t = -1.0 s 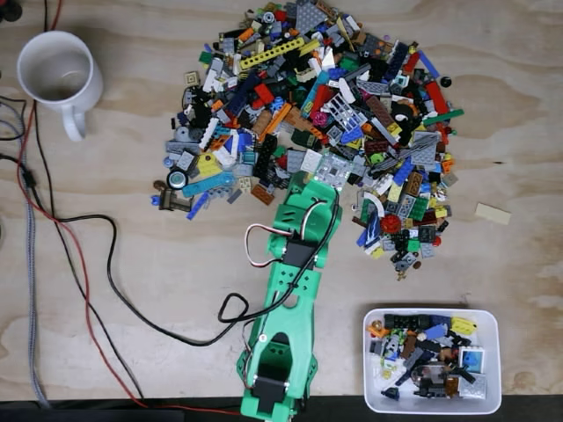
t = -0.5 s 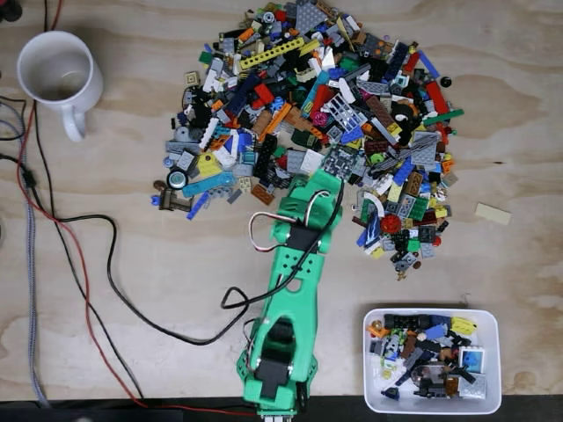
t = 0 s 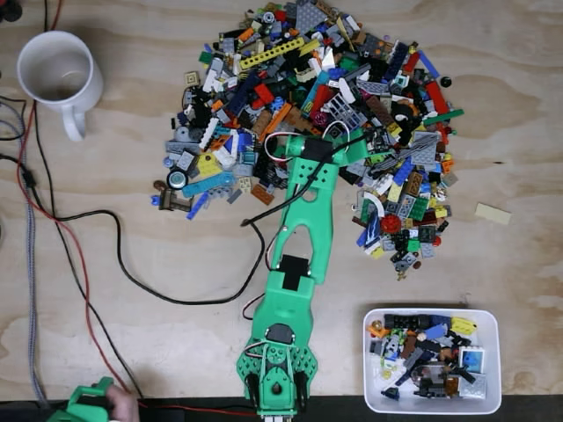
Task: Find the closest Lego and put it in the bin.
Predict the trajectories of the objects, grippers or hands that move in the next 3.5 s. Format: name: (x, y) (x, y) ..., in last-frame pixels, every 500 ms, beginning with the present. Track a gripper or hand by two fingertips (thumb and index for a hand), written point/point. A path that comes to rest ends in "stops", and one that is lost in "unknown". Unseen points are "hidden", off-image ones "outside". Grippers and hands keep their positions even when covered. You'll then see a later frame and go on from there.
human hand: (110, 413)/(111, 389) (125, 413)/(125, 385) outside outside outside outside outside outside
gripper: (318, 192)/(316, 168) (329, 192)/(335, 168) (329, 194)/(333, 177) (330, 192)/(332, 176) (393, 234)/(394, 215) (443, 354)/(448, 335) (458, 329)/(456, 304) (366, 210)/(365, 210)

